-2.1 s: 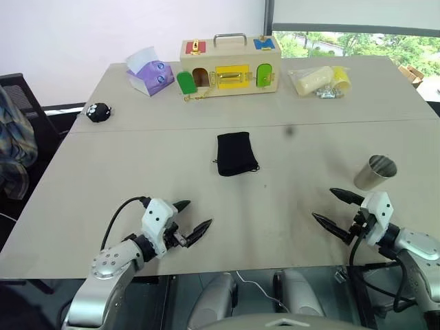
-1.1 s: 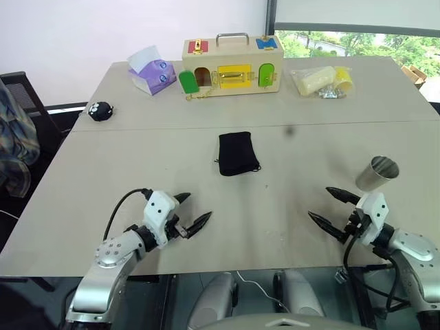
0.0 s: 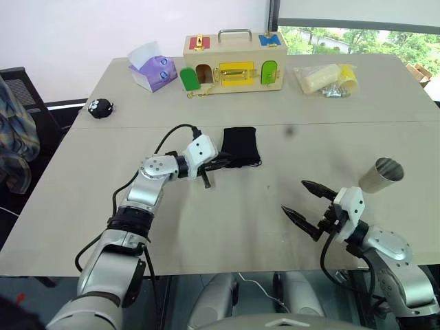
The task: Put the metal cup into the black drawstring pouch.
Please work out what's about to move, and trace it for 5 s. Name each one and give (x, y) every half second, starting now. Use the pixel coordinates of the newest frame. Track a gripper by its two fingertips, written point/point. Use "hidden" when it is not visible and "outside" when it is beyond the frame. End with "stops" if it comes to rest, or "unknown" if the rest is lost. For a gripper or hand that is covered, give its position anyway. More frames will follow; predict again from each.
black drawstring pouch: (241, 147) (242, 144) (242, 138) (245, 136) (250, 135) (250, 130) (246, 123) (241, 116) (244, 113) (247, 107) (250, 101)
metal cup: (380, 175) (382, 177) (385, 179) (362, 169) (294, 141) (264, 128) (256, 129) (250, 126) (254, 122) (258, 116) (263, 109)
left gripper: (230, 157)/(232, 161) (231, 147)/(232, 150) (231, 134)/(233, 137) (236, 128)/(237, 131) (246, 126)/(247, 129) (250, 122)/(250, 126) (253, 117)/(254, 120) (250, 115)/(252, 118) (254, 114)/(256, 117) (258, 111)/(259, 114) (262, 109)/(263, 111)
right gripper: (301, 181)/(281, 206) (332, 178)/(315, 199) (371, 174)/(358, 190) (361, 162)/(349, 173) (292, 136)/(280, 145) (259, 125)/(247, 132) (245, 127)/(232, 133) (242, 126)/(229, 133) (247, 126)/(230, 132) (255, 120)/(243, 127) (263, 113)/(256, 122)

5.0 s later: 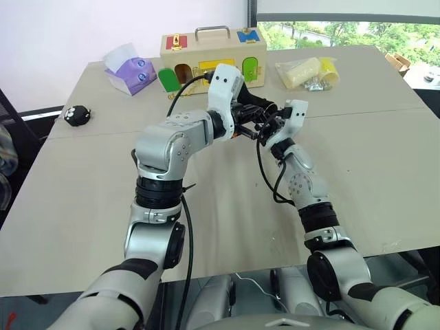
black drawstring pouch: (250, 101) (251, 97) (252, 91) (254, 91) (257, 114) (249, 126) (248, 129) (247, 132) (246, 131) (252, 130) (259, 130)
metal cup: (263, 109) (262, 107) (262, 105) (262, 105) (261, 113) (254, 126) (252, 129) (250, 133) (246, 133) hidden hidden
left gripper: (262, 109)/(263, 111) (262, 108)/(263, 111) (261, 107)/(263, 110) (259, 108)/(260, 110) (246, 113)/(247, 116) (246, 111)/(248, 114) (244, 113)/(246, 116) (242, 115)/(243, 118) (241, 113)/(242, 116) (242, 111)/(243, 114) (244, 108)/(245, 111)
right gripper: (263, 113)/(256, 122) (263, 111)/(256, 120) (262, 109)/(255, 118) (262, 110)/(250, 120) (260, 120)/(231, 141) (256, 130)/(233, 151) (254, 135)/(238, 153) (252, 140)/(244, 155) (282, 151)/(271, 161) (282, 115)/(275, 123) (288, 67)/(283, 73)

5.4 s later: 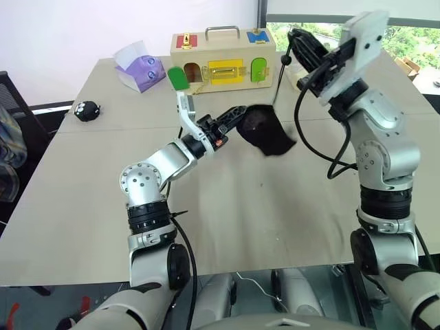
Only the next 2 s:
black drawstring pouch: (265, 130) (266, 140) (267, 140) (270, 142) (275, 145)
left gripper: (245, 107)/(246, 109) (260, 93)/(262, 97) (269, 76)/(271, 80) (265, 98)/(271, 105) (260, 126)/(271, 136)
right gripper: (294, 29)/(289, 34) (275, 41)/(270, 45) (265, 54)/(260, 59) (282, 30)/(277, 33) (304, 0)/(298, 0)

